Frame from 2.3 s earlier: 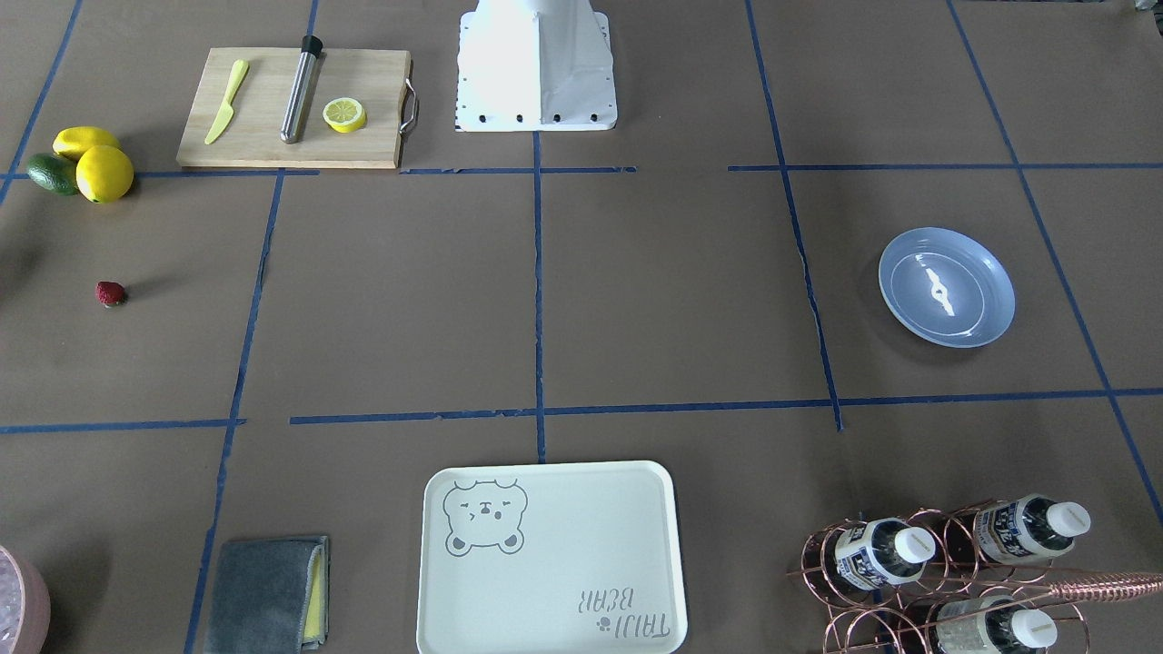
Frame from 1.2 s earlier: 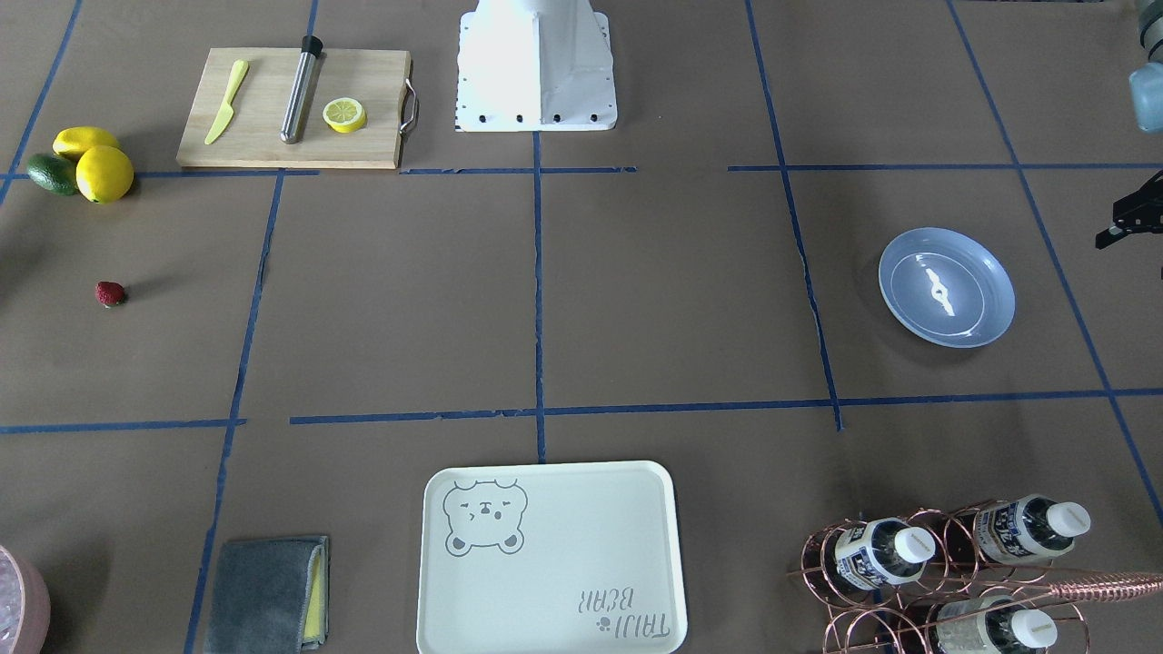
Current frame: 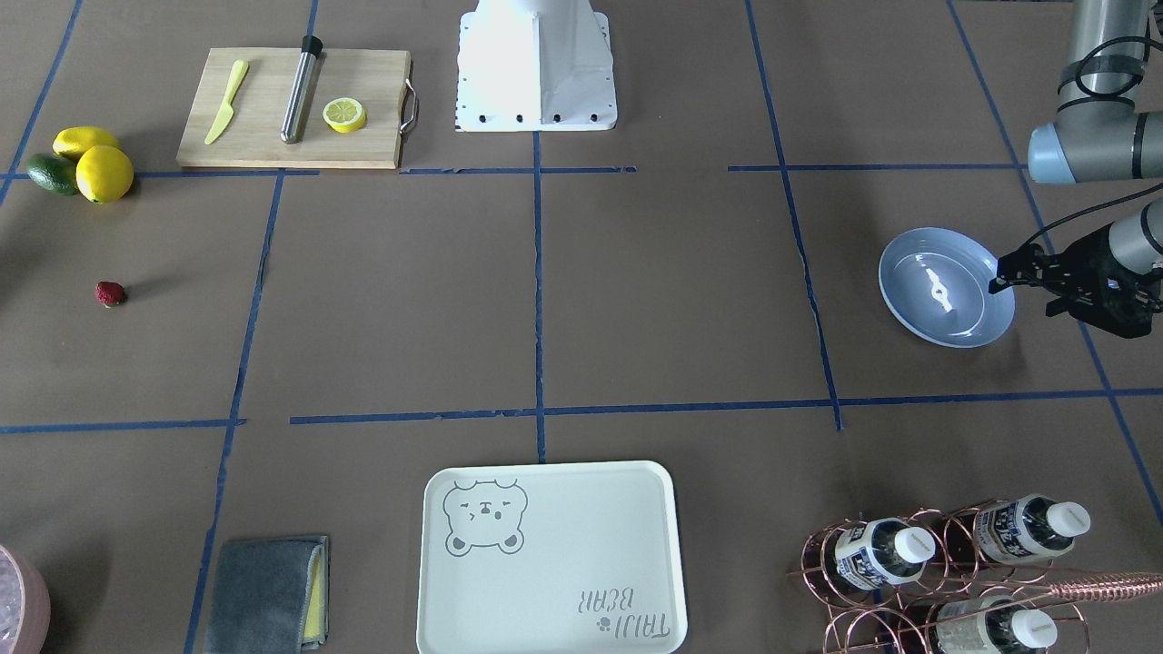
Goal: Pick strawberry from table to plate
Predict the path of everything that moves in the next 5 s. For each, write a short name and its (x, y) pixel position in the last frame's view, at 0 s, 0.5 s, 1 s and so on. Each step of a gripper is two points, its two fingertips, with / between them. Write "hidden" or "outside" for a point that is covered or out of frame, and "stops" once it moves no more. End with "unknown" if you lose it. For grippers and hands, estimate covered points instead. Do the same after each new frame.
blue plate: (947, 287) (947, 287) (924, 284) (805, 263) (674, 257) (541, 265) (531, 268) stops
red strawberry: (111, 292) (111, 292) (111, 292) (111, 292) (111, 292) (111, 292) (111, 292) (111, 292) (111, 292) (111, 292) (157, 287)
robot's left gripper: (1045, 310)/(992, 289) (1023, 308)/(984, 292) (987, 300)/(985, 299) (895, 286)/(893, 285) (691, 266)/(688, 265) (608, 268)/(605, 268) (598, 266)/(593, 265) (618, 272)/(575, 260) stops
robot's right gripper: outside outside outside outside outside outside (30, 250)/outside (108, 277)/(38, 291) (134, 300)/(72, 304) (146, 304)/(95, 308) (146, 295)/(126, 297)

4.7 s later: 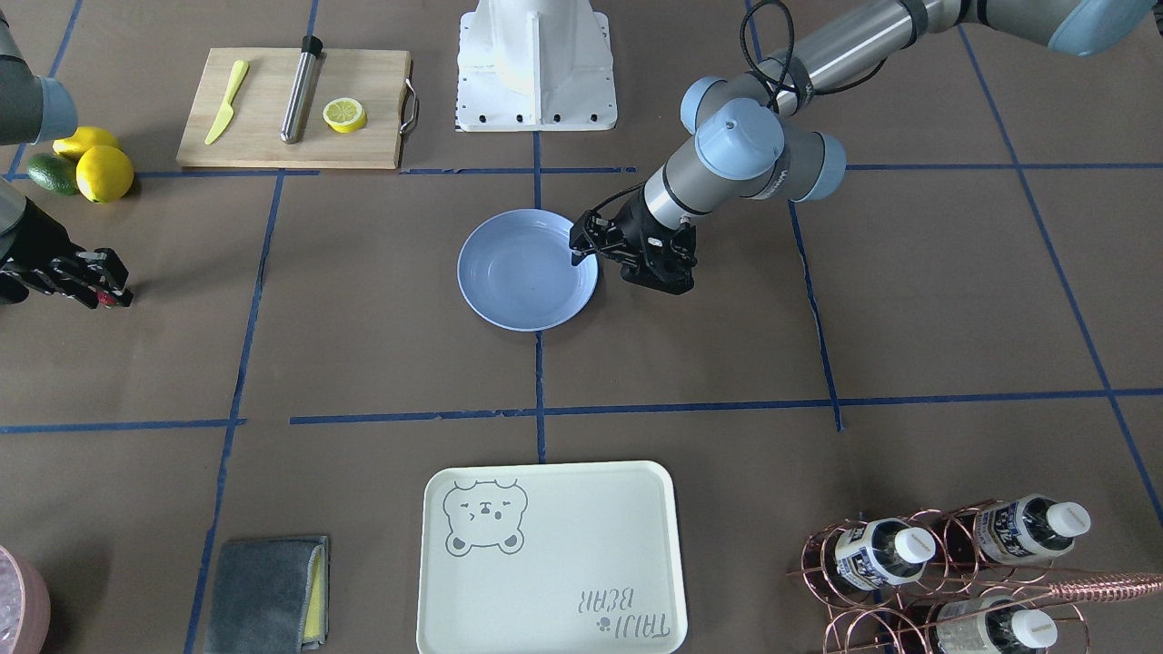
red strawberry: (111, 292) (181, 284) (320, 272) (502, 260) (510, 262) (518, 265) stops
robot's left gripper: (619, 274)/(573, 261) (619, 271)/(573, 257) (644, 269)/(597, 254) (680, 273)/(632, 259) (688, 272)/(633, 255) (687, 271)/(632, 255) (705, 277)/(651, 261) (826, 292)/(767, 270) (1015, 304)/(945, 276) outside outside
robot's right gripper: (143, 304)/(108, 307) (169, 290)/(151, 291) (369, 279)/(352, 277) (521, 270)/(502, 265) (536, 277)/(517, 272) (540, 276)/(512, 268) (499, 249)/(443, 236) (224, 268)/(155, 264) outside outside outside

